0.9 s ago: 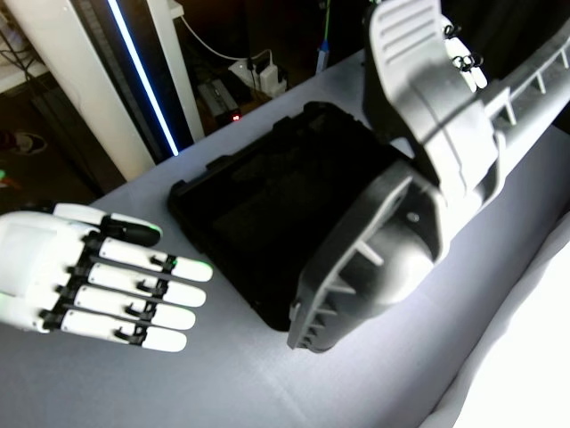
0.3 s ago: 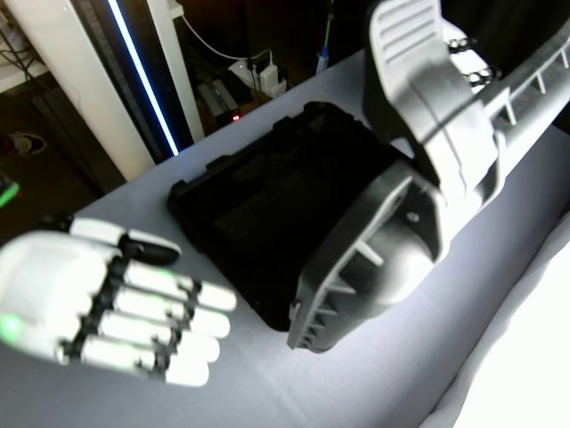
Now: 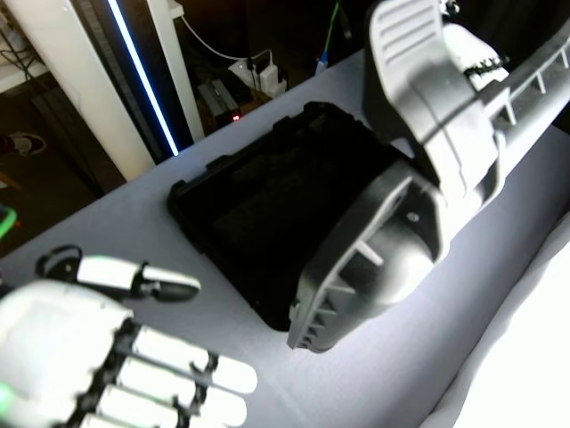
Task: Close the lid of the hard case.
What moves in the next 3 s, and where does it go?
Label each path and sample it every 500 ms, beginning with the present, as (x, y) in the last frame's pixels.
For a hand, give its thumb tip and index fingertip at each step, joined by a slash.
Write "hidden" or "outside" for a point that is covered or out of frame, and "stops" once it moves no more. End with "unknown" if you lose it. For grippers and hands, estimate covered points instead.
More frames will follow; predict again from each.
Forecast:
black hard case lid: (436, 189) (436, 189) (401, 162) (337, 165) (299, 171) (299, 184) (302, 197)
left robot hand: (199, 288)/(256, 380) (270, 289)/(357, 366) (283, 272)/(354, 345) (249, 239)/(317, 294) (217, 220)/(282, 267) (184, 225)/(241, 275) (146, 231)/(186, 284)
right robot hand: (429, 100)/(499, 136) (461, 111)/(547, 146) (433, 102)/(524, 133) (409, 83)/(485, 121) (390, 74)/(454, 114) (382, 75)/(444, 105) (378, 70)/(446, 77)

